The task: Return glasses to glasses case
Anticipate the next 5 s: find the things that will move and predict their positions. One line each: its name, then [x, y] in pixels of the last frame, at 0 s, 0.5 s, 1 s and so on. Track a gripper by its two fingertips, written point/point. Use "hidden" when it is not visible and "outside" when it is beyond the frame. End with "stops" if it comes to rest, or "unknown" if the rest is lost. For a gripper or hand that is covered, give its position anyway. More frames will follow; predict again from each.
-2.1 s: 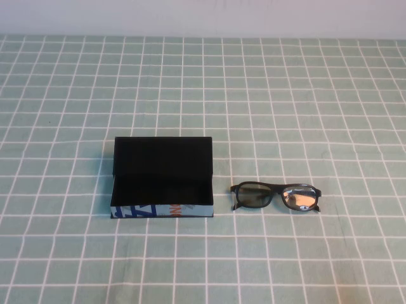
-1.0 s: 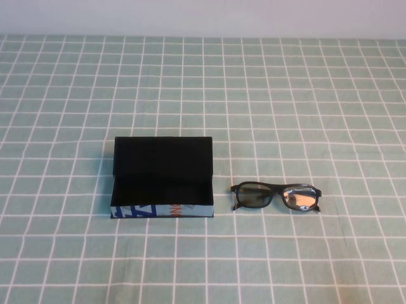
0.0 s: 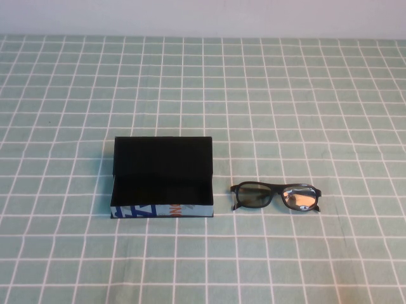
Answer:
robot's left gripper: outside outside outside outside outside outside outside outside [38, 188]/[38, 188] [45, 188]/[46, 188] [48, 195]/[49, 195]
robot's right gripper: outside outside outside outside outside outside outside outside [328, 136]/[328, 136] [276, 175]/[281, 162] [273, 188]/[278, 173]

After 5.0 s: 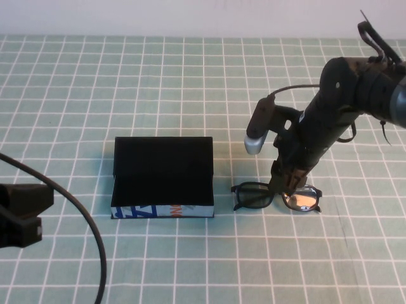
black-framed glasses: [276, 196] [275, 193] [270, 170] [203, 155] [167, 176] [164, 188] [164, 194] [165, 197] stops
robot's left gripper: [48, 195]/[49, 195] [53, 199]/[53, 199] [50, 201]/[50, 201] [37, 199]/[37, 199] [37, 198]/[38, 198] [38, 199]/[38, 199] [38, 200]/[38, 200] [55, 223]/[56, 223] [138, 221]/[139, 221] [154, 242]/[154, 242] [150, 232]/[150, 232]
robot's right gripper: [273, 188]/[278, 173] [270, 194]/[271, 189] [267, 175]/[268, 173] [203, 140]/[204, 137] [155, 178]/[155, 175] [161, 186]/[161, 183] [161, 188]/[161, 181] [171, 150]/[172, 148] [211, 88]/[211, 88] [219, 124]/[219, 124] [212, 131]/[212, 131]

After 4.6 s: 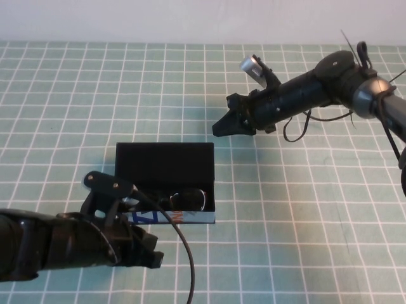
black glasses case with printed front: [164, 184] [164, 182] [164, 181] [163, 179] [162, 177] [162, 181] [162, 191] [162, 195] stops
robot's left gripper: [153, 238]/[153, 238] [150, 232]/[150, 232] [152, 230]/[152, 230] [153, 230]/[153, 230] [153, 230]/[153, 230] [153, 230]/[153, 230] [153, 229]/[153, 229] [154, 229]/[154, 229] [208, 233]/[208, 233] [114, 197]/[114, 197] outside
robot's right gripper: [215, 126]/[215, 126] [210, 133]/[210, 133] [202, 131]/[202, 131] [207, 137]/[207, 137] [196, 139]/[196, 139] [169, 145]/[169, 145] [149, 171]/[149, 171] [153, 182]/[153, 182] [157, 93]/[157, 93] [128, 29]/[128, 29] [283, 44]/[283, 44]

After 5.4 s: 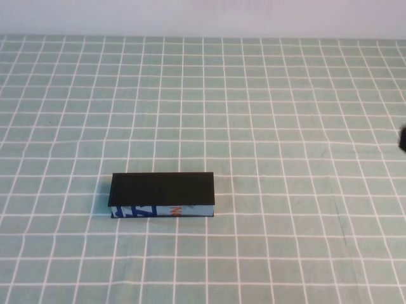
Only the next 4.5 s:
robot's right gripper: [404, 130]/[404, 130] outside [397, 295]/[397, 295] outside outside outside outside outside outside outside

